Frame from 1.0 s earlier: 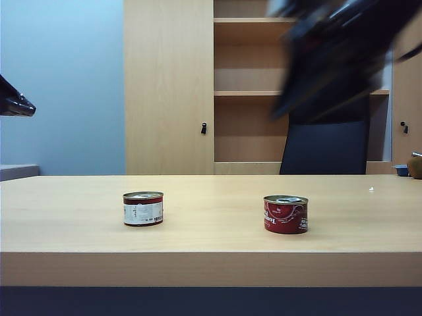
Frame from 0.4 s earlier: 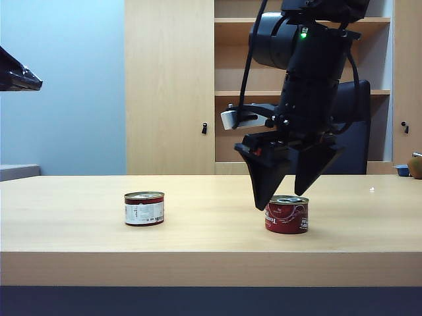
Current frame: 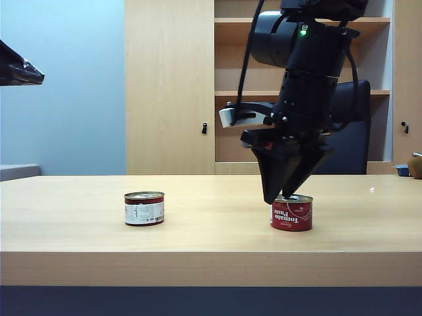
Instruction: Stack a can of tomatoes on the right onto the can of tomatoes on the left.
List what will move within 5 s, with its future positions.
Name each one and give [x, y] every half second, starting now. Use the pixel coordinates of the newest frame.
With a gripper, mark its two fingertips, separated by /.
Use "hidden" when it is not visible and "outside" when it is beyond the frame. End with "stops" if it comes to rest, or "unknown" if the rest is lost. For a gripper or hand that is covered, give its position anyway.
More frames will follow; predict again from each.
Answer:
red tomato paste can: [291, 213] [291, 213] [291, 213] [271, 191] [223, 153] [155, 164] [145, 175] [145, 182] stops
robot's left gripper: [43, 80]/[43, 80] [43, 76]/[43, 76] [42, 76]/[42, 76] [42, 76]/[42, 76] [42, 73]/[42, 73] [22, 78]/[22, 78] [20, 78]/[20, 78] [21, 73]/[21, 73] [40, 19]/[40, 19] outside outside
robot's right gripper: [269, 201]/[285, 196] [254, 179]/[293, 169] [264, 202]/[303, 195] [273, 215]/[299, 211] [200, 146]/[225, 146] [137, 160]/[166, 159] [127, 173]/[161, 170] [115, 137]/[162, 136] outside outside outside

